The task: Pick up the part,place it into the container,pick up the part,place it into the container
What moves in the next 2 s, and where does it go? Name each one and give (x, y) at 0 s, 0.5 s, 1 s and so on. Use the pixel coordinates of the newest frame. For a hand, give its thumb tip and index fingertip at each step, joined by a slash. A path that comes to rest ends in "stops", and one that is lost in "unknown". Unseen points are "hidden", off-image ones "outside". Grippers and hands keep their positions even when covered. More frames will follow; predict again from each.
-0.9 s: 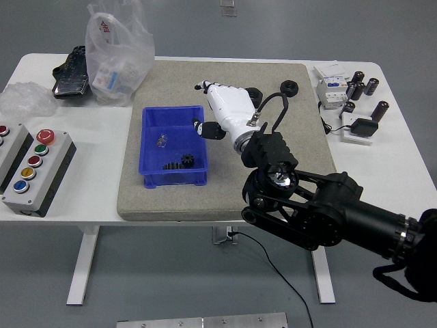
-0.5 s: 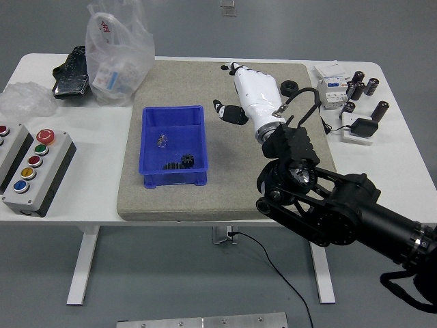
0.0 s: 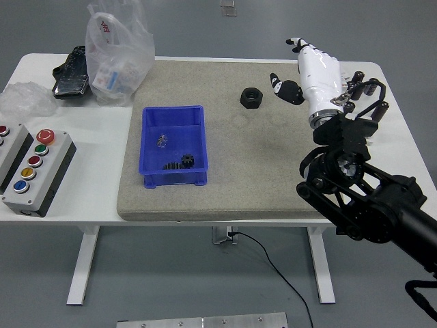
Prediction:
white five-fingered robot hand: (273, 75)/(287, 42) (313, 83)/(333, 53) (337, 78)/(362, 52) (360, 66)/(386, 43) (358, 64)/(384, 42)

